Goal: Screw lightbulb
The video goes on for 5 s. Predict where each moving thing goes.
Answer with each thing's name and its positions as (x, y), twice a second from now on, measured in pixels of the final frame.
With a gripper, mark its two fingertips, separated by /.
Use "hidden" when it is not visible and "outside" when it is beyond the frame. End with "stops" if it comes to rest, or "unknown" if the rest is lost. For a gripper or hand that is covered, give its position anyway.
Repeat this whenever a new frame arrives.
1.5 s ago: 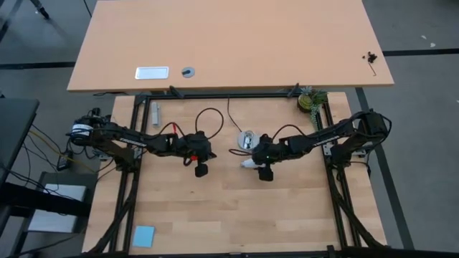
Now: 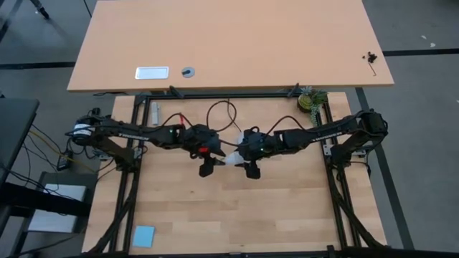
white light bulb: (236, 158) (237, 156) (237, 154) (240, 151) (242, 141) (241, 133) stops
robot's left gripper: (225, 156)/(225, 164) (226, 158)/(226, 166) (225, 158)/(225, 164) (232, 155)/(232, 159) (238, 143)/(237, 148) (240, 136)/(239, 141) stops
robot's right gripper: (235, 165)/(235, 152) (235, 165)/(234, 152) (234, 162)/(234, 148) (247, 146)/(249, 128) (249, 147)/(253, 130) (244, 142)/(247, 125) (237, 139)/(240, 122) (237, 137)/(239, 120) stops

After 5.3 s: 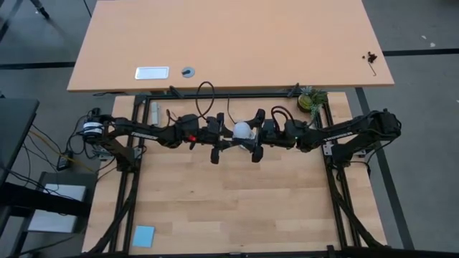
white light bulb: (242, 132) (245, 128) (248, 125) (254, 128) (250, 129) (247, 128) (235, 128) (222, 128) (214, 127) stops
round lamp socket with cord: (248, 140) (248, 140) (248, 140) (248, 140) (247, 140) (246, 139) (246, 139) (247, 139) (242, 140) (241, 140) (240, 135)
robot's left gripper: (241, 139)/(241, 144) (240, 141)/(239, 148) (236, 142)/(236, 144) (236, 139)/(236, 140) (235, 139)/(235, 139) (235, 139)/(235, 139) (235, 138)/(235, 138) (233, 134)/(233, 134) (217, 130)/(217, 130) (211, 115)/(211, 115) (212, 118)/(212, 118)
robot's right gripper: (234, 135)/(236, 122) (235, 131)/(237, 118) (241, 129)/(245, 117) (245, 131)/(250, 120) (242, 132)/(247, 122) (242, 132)/(247, 123) (242, 135)/(246, 127) (243, 133)/(246, 127) (236, 139)/(239, 133) (228, 145)/(230, 138) (227, 134)/(230, 128)

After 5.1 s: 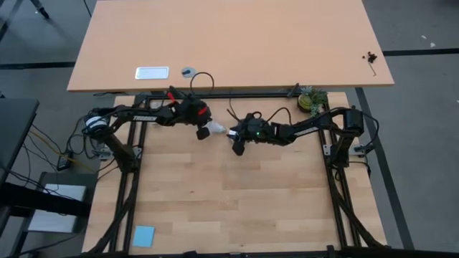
white light bulb: (214, 128) (218, 133) (222, 138) (223, 140) (218, 148) (219, 156) (220, 165) (235, 165) (250, 160) (252, 157) (248, 156)
robot's left gripper: (212, 119)/(212, 119) (213, 133)/(213, 133) (216, 141)/(216, 141) (222, 130)/(222, 130) (218, 138)/(218, 138) (212, 143)/(212, 143) (207, 164)/(207, 164) (220, 165)/(220, 165) (220, 162)/(220, 162) (220, 160)/(220, 160) (225, 159)/(224, 161)
robot's right gripper: (227, 135)/(230, 129) (226, 140)/(229, 134) (225, 146)/(228, 139) (223, 149)/(227, 140) (226, 151)/(230, 142) (225, 158)/(229, 147) (225, 160)/(229, 149) (235, 166)/(239, 155) (247, 157)/(252, 146) (246, 159)/(250, 147) (241, 161)/(243, 150)

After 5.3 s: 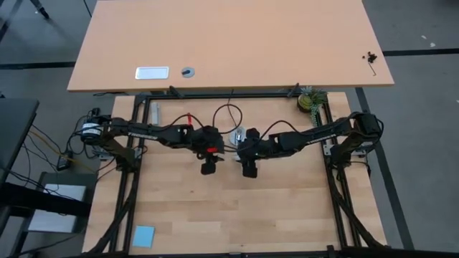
white light bulb: (245, 156) (253, 153) (260, 151) (253, 152) (246, 154) (240, 155) (239, 155) (239, 154) (239, 154) (246, 151) (251, 143)
robot's left gripper: (224, 153)/(224, 159) (223, 153)/(222, 161) (223, 155)/(222, 163) (224, 155)/(224, 163) (227, 155)/(227, 162) (231, 155)/(230, 163) (232, 157)/(231, 165) (232, 158)/(232, 162) (235, 157)/(234, 161) (238, 152)/(238, 156) (244, 144)/(244, 149)
robot's right gripper: (236, 162)/(237, 151) (246, 164)/(247, 153) (259, 161)/(259, 148) (258, 162)/(258, 151) (242, 165)/(241, 152) (240, 165)/(239, 152) (240, 165)/(239, 152) (240, 164)/(239, 151) (240, 162)/(239, 147) (256, 141)/(258, 125) (257, 142)/(259, 127)

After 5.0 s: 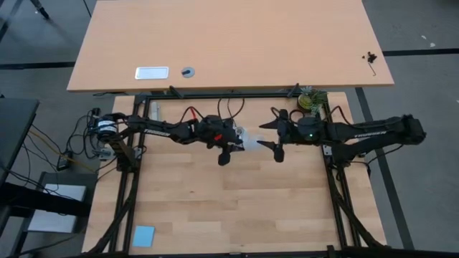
white light bulb: (251, 143) (254, 130) (254, 119) (253, 117) (253, 117) (254, 117) (260, 116) (257, 121) (251, 123) (245, 124) (240, 125)
robot's left gripper: (244, 144)/(244, 149) (249, 135)/(248, 140) (249, 124)/(247, 128) (249, 121)/(247, 126) (249, 123)/(247, 128) (249, 123)/(247, 129) (247, 125)/(246, 131) (235, 124)/(235, 124) (231, 124)/(231, 125) stops
robot's right gripper: (257, 142)/(259, 127) (259, 132)/(262, 117) (263, 126)/(266, 110) (249, 125)/(253, 108) (244, 122)/(248, 106) (244, 121)/(247, 107) (250, 118)/(254, 103) (250, 125)/(254, 112) (237, 124)/(242, 113) (233, 124)/(238, 114) (232, 126)/(238, 116)

